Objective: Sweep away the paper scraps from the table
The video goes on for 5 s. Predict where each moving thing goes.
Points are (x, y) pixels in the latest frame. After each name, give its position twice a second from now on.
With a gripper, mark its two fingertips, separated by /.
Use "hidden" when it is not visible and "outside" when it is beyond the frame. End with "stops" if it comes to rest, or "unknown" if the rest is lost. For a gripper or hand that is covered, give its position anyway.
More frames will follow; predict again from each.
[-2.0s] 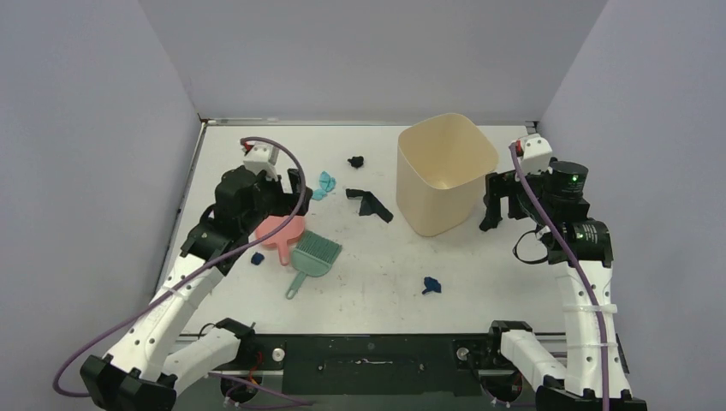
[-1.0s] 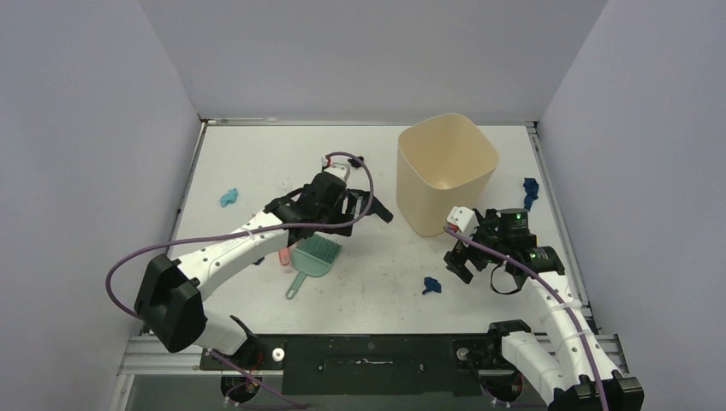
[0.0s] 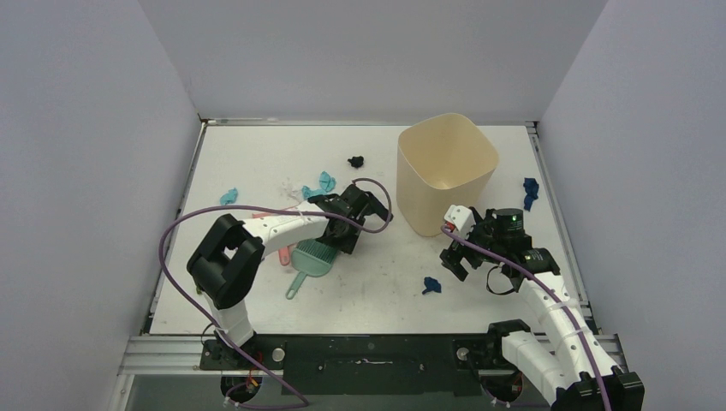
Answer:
green hand brush: (313, 259) (313, 259) (313, 259) (314, 259) (324, 274) (349, 293) (352, 292) (352, 292) hidden (357, 288) (366, 278)
robot's left gripper: (330, 244)/(345, 250) (335, 251)/(349, 257) (322, 245)/(343, 252) (305, 263)/(329, 271) (334, 275)/(349, 285) (368, 294)/(384, 310) (318, 265)/(347, 267) (281, 266)/(304, 254) (256, 264)/(282, 246) (251, 264)/(278, 245) (251, 262)/(280, 244)
robot's right gripper: (442, 263)/(460, 234) (442, 263)/(460, 234) (442, 263)/(460, 234) (442, 263)/(460, 234) (442, 258)/(459, 229) (440, 233)/(459, 202) (412, 270)/(410, 239) (370, 302)/(354, 275) (355, 327)/(334, 308) (350, 323)/(335, 311) (342, 290)/(338, 281)

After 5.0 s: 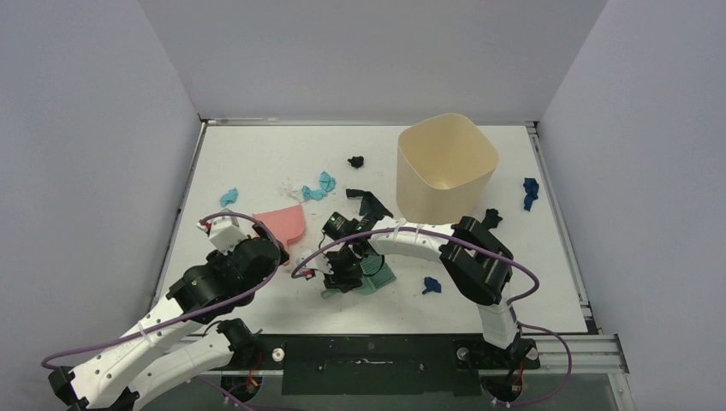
green hand brush: (366, 278) (368, 280) (371, 284) (373, 269) (375, 268) (374, 269) (372, 272) (366, 277) (364, 282) (367, 287) (373, 292)
robot's left gripper: (251, 262)/(281, 244) (256, 260)/(286, 244) (257, 259)/(288, 244) (287, 253)/(315, 242) (319, 252)/(337, 246) (337, 253)/(346, 249) (345, 255)/(350, 253) (346, 254)/(348, 253) (346, 263)/(348, 264) (344, 267)/(349, 273) (354, 287)/(359, 295)
robot's right gripper: (343, 291)/(338, 279) (345, 293)/(339, 276) (348, 289)/(346, 283) (351, 265)/(350, 257) (354, 262)/(355, 255) (354, 263)/(354, 256) (355, 263)/(354, 256) (359, 271)/(355, 249) (370, 272)/(360, 244) (375, 282)/(373, 278) (380, 287)/(378, 284)

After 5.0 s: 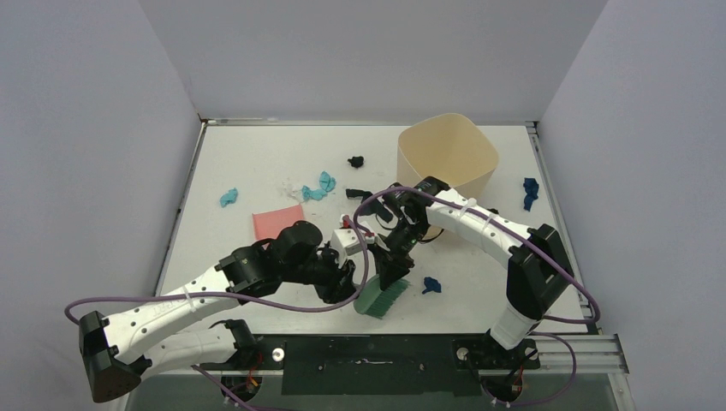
green hand brush: (373, 292) (372, 291) (320, 255) (236, 222) (211, 218) (215, 216) (217, 216) stops
pink dustpan: (280, 229) (280, 229) (280, 229) (280, 229) (280, 229) (280, 229) (280, 229) (280, 226) (279, 225) (268, 234) (279, 215)
robot's left gripper: (354, 286)/(359, 294) (354, 286)/(356, 289) (309, 263)/(312, 264) (228, 240)/(232, 239) (209, 241)/(212, 240) (212, 239)/(216, 237) (214, 239)/(218, 237) stops
robot's right gripper: (380, 287)/(377, 283) (380, 289)/(371, 275) (361, 254)/(365, 226) (326, 255)/(335, 229) (279, 252)/(297, 234) (279, 254)/(301, 240) (276, 265)/(293, 253) (290, 258)/(302, 249) (292, 255)/(302, 244) (294, 254)/(300, 247) (312, 231)/(317, 223)

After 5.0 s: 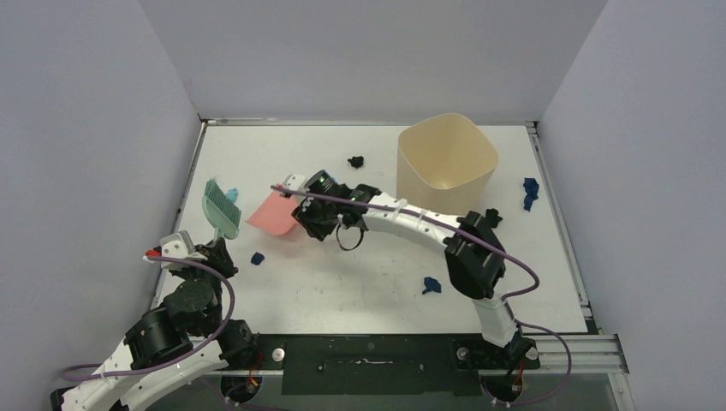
green hand brush: (221, 215) (277, 213) (407, 221) (468, 234) (526, 213) (530, 202) (521, 202) (505, 209) (470, 232) (426, 249) (400, 243)
pink dustpan: (279, 215) (359, 125) (483, 54) (578, 82) (564, 199) (562, 211) (558, 204) (553, 201) (548, 196) (526, 210) (482, 263)
beige waste bin: (445, 174) (445, 174) (445, 174) (445, 174) (445, 174) (444, 173) (439, 167) (425, 153) stops
long dark blue paper scrap: (530, 193) (530, 193) (530, 193) (530, 193) (530, 193) (530, 193) (530, 193) (523, 191) (491, 212) (449, 235) (428, 249)
crumpled black paper scrap: (490, 219) (490, 219) (490, 219) (490, 219) hidden hidden hidden (487, 222) (463, 244) (424, 266) (404, 274)
robot's left gripper: (218, 238)/(222, 236) (263, 226)/(267, 225) (383, 230)/(386, 231) (451, 239)/(454, 241) (507, 224)/(511, 226) (520, 213)/(523, 214) (509, 214)/(512, 214) (496, 216)/(498, 215) (461, 239)/(463, 237) (406, 260)/(408, 258) (383, 235)/(387, 235)
robot's right gripper: (311, 232)/(316, 225) (379, 153)/(386, 145) (486, 103)/(498, 98) (571, 139)/(586, 138) (574, 230)/(587, 229) (572, 243)/(585, 242) (568, 234)/(580, 234) (562, 232)/(575, 231) (560, 226)/(572, 226) (543, 236)/(553, 231) (522, 277)/(524, 267)

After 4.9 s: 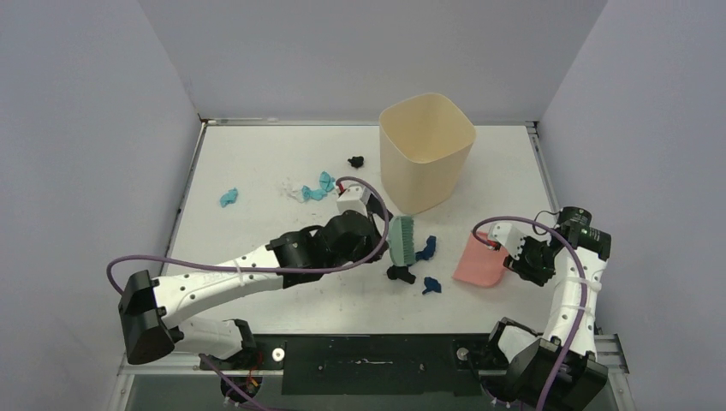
green hand brush: (397, 241) (410, 250) (422, 259) (439, 259) (430, 239) (413, 223) (441, 236) (460, 235) (454, 225) (455, 222) (475, 229)
pink dustpan: (485, 262) (473, 267) (461, 271) (454, 271) (466, 265) (475, 262) (476, 270) (477, 275) (487, 270) (494, 267) (498, 262)
long dark blue paper scrap: (427, 249) (431, 251) (435, 253) hidden (449, 240) (457, 236) (462, 244) (456, 252) (461, 245) (470, 241) (491, 242)
crumpled black paper scrap: (400, 274) (413, 277) (425, 279) (446, 279) (442, 270) (443, 268) (455, 276) (469, 279) (479, 275) (486, 271) (493, 267)
small dark blue paper scrap: (431, 285) (436, 285) (441, 286) (456, 281) (457, 275) (461, 267) (465, 271) (473, 276) (477, 268) (481, 262) (487, 256)
robot's left gripper: (383, 244)/(387, 244) (369, 239)/(372, 240) (397, 255)/(401, 257) (432, 253)/(435, 254) (414, 228)/(417, 229) (414, 221)/(417, 223) (435, 243)/(439, 245) (454, 217)/(457, 218) (441, 215)/(444, 216) (457, 213)/(460, 215) (470, 232)/(473, 234)
robot's right gripper: (522, 275)/(525, 266) (525, 290)/(524, 279) (501, 282)/(500, 272) (490, 276)/(491, 266) (502, 277)/(504, 269) (513, 277)/(516, 268) (516, 286)/(518, 277) (517, 288)/(519, 279) (529, 286)/(532, 278) (537, 286)/(540, 279) (535, 281)/(539, 274)

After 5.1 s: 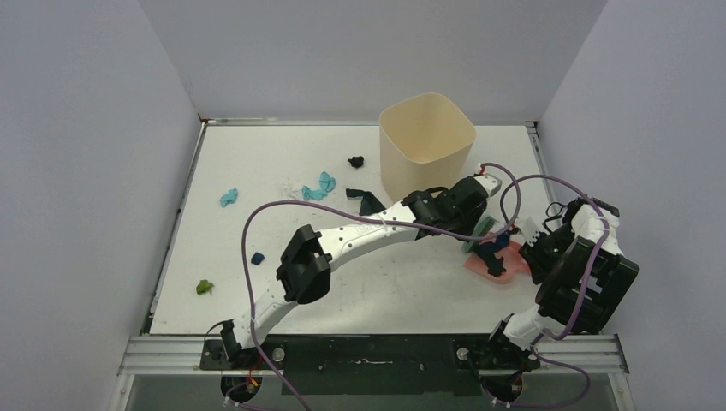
green hand brush: (479, 230) (466, 234) hidden (351, 182) (364, 203) (394, 236) (426, 252) (439, 248) (377, 209) (330, 212) (341, 226)
pink dustpan: (499, 261) (494, 247) (482, 248) (486, 252) (489, 251) (475, 241) (455, 245) (450, 245) (438, 245) (439, 216) (449, 133)
long dark blue paper scrap: (496, 242) (478, 240) (452, 236) (455, 237) (456, 237) (456, 235) (446, 239) (438, 233) (430, 229) (433, 199) (455, 118)
crumpled black paper scrap: (495, 266) (498, 259) (485, 261) (490, 263) (492, 262) (478, 251) hidden hidden (444, 258) (447, 232) (454, 152)
small dark blue paper scrap: (488, 254) (493, 249) (480, 251) (484, 254) (487, 253) (472, 242) (455, 246) hidden (439, 248) (442, 220) (449, 137)
folded black paper strip: (370, 204) (370, 204) hidden hidden hidden (395, 224) (424, 244) (421, 242) (399, 251) stops
robot's left gripper: (469, 231)/(472, 233) (463, 237)/(466, 239) (393, 217)/(397, 220) (353, 191)/(356, 193) (364, 205)/(366, 207) (386, 237)/(388, 240) (415, 260)/(417, 264) (429, 260)/(432, 264) (375, 233)/(379, 236) (316, 232)/(320, 233) (323, 246)/(327, 247)
robot's right gripper: (535, 281)/(539, 274) (529, 273)/(533, 265) (521, 270)/(524, 262) (522, 273)/(526, 265) (527, 271)/(530, 263) (520, 256)/(522, 248) (492, 265)/(493, 257) (487, 269)/(488, 260) (478, 267)/(480, 258) (481, 241)/(483, 231) (486, 177)/(491, 167)

